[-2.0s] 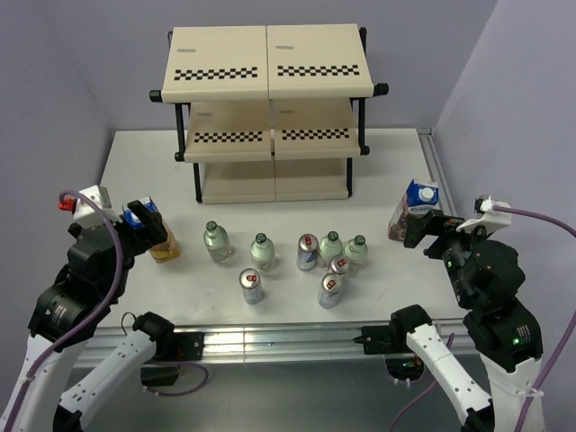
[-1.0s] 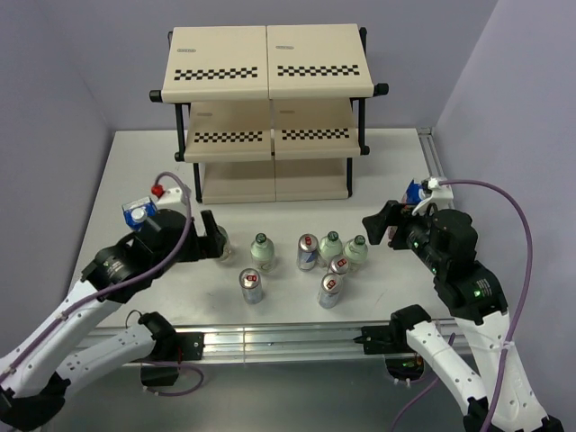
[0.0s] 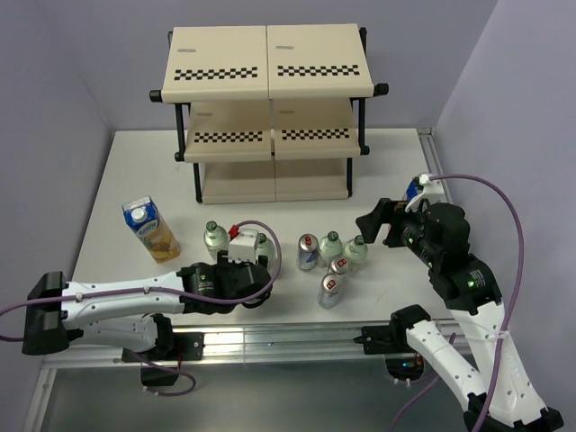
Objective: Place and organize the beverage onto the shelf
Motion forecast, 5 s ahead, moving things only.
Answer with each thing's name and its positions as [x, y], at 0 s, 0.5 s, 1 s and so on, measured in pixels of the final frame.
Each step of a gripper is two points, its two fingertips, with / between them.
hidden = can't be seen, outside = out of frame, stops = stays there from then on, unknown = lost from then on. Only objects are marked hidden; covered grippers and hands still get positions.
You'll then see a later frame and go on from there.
blue and silver energy drink can: hidden hidden [239, 263] [259, 257] [275, 257] [281, 258] [283, 260] [284, 260] [284, 255] [286, 241] [289, 225]
robot's left gripper: [238, 276]/[262, 279] [234, 270]/[253, 273] [219, 243]/[239, 250] [244, 237]/[258, 256] [269, 244]/[280, 266] [276, 244]/[285, 268] [278, 249]/[286, 272] [280, 251]/[287, 274] [279, 227]/[297, 265] [259, 192]/[290, 221] [211, 148]/[246, 162]
robot's right gripper: [357, 219]/[387, 218] [342, 218]/[368, 214] [290, 247]/[303, 223] [257, 273]/[263, 240] [261, 282]/[261, 251] [267, 285]/[267, 257] [271, 286]/[272, 257] [273, 287]/[273, 259] [273, 283]/[274, 258] [274, 244]/[284, 223] [278, 226]/[291, 209]

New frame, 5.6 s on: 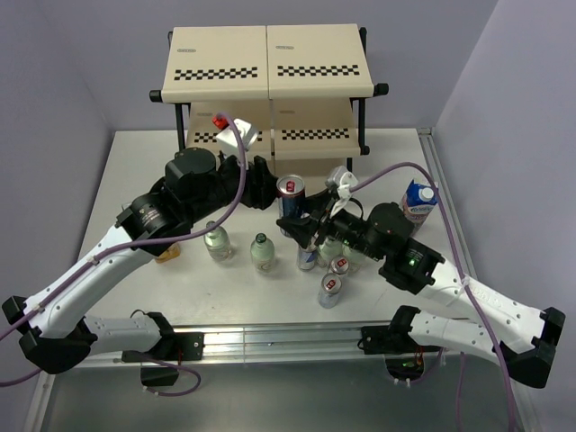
blue and silver energy drink can: [292, 205] [294, 199] [296, 193] [334, 143] [330, 124] [334, 119] [337, 116] [338, 113] stops
robot's left gripper: [269, 174]/[287, 184] [266, 173]/[283, 183] [226, 162]/[262, 167] [181, 179]/[218, 182] [177, 195]/[212, 201] stops
robot's right gripper: [277, 219]/[290, 202] [269, 217]/[281, 200] [280, 204]/[296, 191] [319, 151]/[339, 147] [318, 131]/[338, 128] [324, 123]/[343, 123] [328, 120]/[348, 123] [328, 117]/[347, 120] [324, 123]/[345, 126] [321, 127]/[345, 130] [320, 132]/[349, 135]

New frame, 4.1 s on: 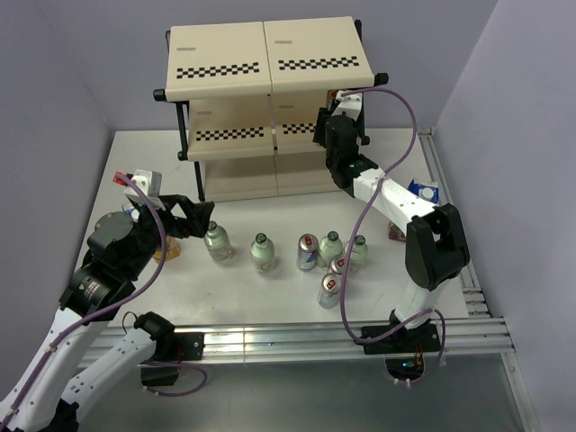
blue and silver energy drink can: [307, 252] [307, 252] [307, 252] [307, 252] [307, 252] hidden hidden hidden [296, 225] [282, 222] [271, 219]
robot's left gripper: [179, 196]/[212, 202] [179, 196]/[212, 202] [176, 196]/[209, 198] [200, 187]/[231, 187] [292, 235]/[323, 251] [291, 241]/[320, 254] [298, 239]/[319, 247] [296, 237]/[314, 243] [288, 212]/[308, 219] [266, 196]/[285, 208] [264, 202]/[281, 216]
robot's right gripper: [323, 124]/[344, 127] [321, 128]/[346, 131] [321, 133]/[351, 136] [332, 154]/[364, 154] [361, 211]/[391, 208] [356, 223]/[384, 217] [351, 228]/[377, 220] [346, 228]/[371, 219] [325, 238]/[343, 217] [282, 249]/[295, 221] [266, 241]/[283, 217]

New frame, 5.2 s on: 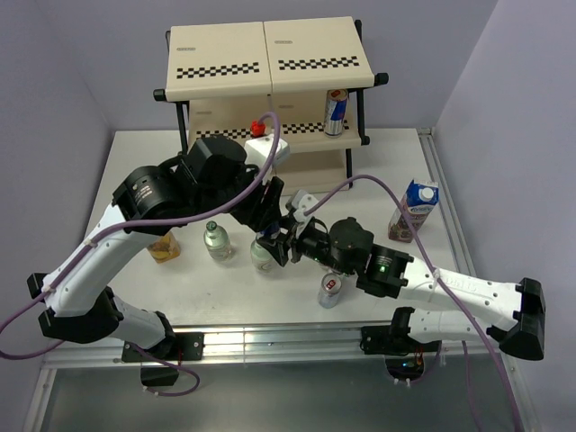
blue and silver energy drink can: [268, 218] [265, 219] [265, 219] [288, 191] [310, 135] [302, 123] [303, 118] [304, 115] stops
robot's left gripper: [263, 201]/[280, 216] [256, 198]/[275, 216] [242, 171]/[277, 191] [185, 167]/[226, 171] [170, 187]/[210, 189] [176, 189]/[214, 194] [167, 187]/[204, 190] [167, 189]/[203, 192] [167, 189]/[203, 192] [169, 189]/[205, 193] [172, 189]/[208, 194]
robot's right gripper: [258, 239]/[272, 220] [250, 239]/[264, 221] [250, 235]/[264, 217] [274, 207]/[293, 195] [300, 146]/[321, 142] [294, 134]/[314, 130] [296, 127]/[316, 125] [295, 123]/[315, 122] [296, 122]/[316, 122] [295, 122]/[316, 122] [292, 124]/[319, 125]

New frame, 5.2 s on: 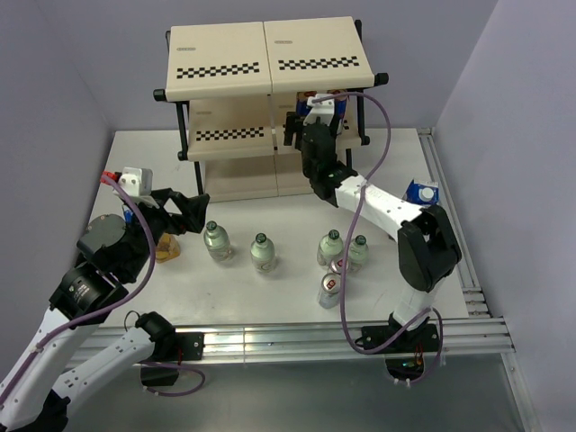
blue and silver energy drink can: [337, 271] [337, 271] [337, 271] [337, 271] hidden hidden [336, 246] [332, 234] [324, 237] [317, 233] [314, 230]
robot's left gripper: [172, 189]/[207, 194] [167, 188]/[203, 191] [162, 187]/[198, 187] [165, 187]/[202, 188] [166, 187]/[202, 189] [170, 189]/[206, 192] [207, 190]/[237, 201] [284, 217]/[298, 248] [302, 230]/[319, 263] [307, 221]/[326, 252] [313, 228]/[322, 241]
robot's right gripper: [292, 123]/[321, 124] [301, 137]/[331, 138] [328, 197]/[352, 194] [325, 255]/[349, 252] [330, 265]/[355, 264] [332, 260]/[353, 259] [333, 236]/[355, 232] [321, 225]/[342, 214] [315, 231]/[335, 217] [308, 230]/[328, 216] [306, 226]/[326, 212]

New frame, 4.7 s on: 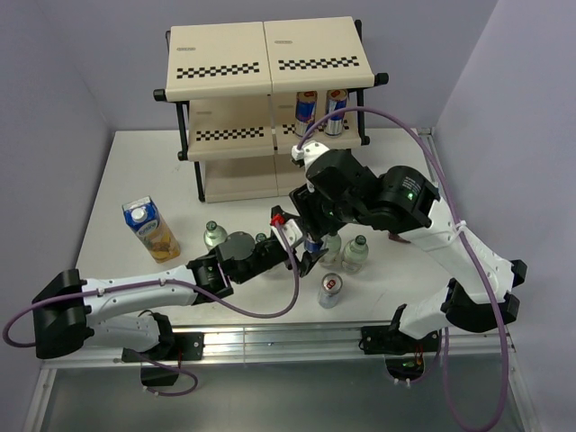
blue and silver energy drink can: [315, 231] [313, 229] [303, 222] [299, 220] [299, 222] [299, 219] [292, 199] [283, 178] hidden hidden hidden
robot's left gripper: [309, 220]/[327, 248] [311, 226]/[323, 242] [304, 220]/[316, 237] [297, 218]/[311, 234] [295, 218]/[308, 234] [301, 219]/[314, 235] [287, 190]/[305, 200] [268, 179]/[285, 187] [258, 156]/[277, 161] [255, 139]/[274, 142] [246, 136]/[265, 137]
robot's right gripper: [306, 227]/[326, 212] [305, 227]/[324, 212] [295, 223]/[319, 207] [302, 210]/[324, 199] [321, 193]/[331, 191] [297, 201]/[302, 199] [351, 183]/[361, 182] [320, 193]/[331, 189] [334, 196]/[346, 191] [341, 205]/[352, 199] [338, 210]/[349, 204]

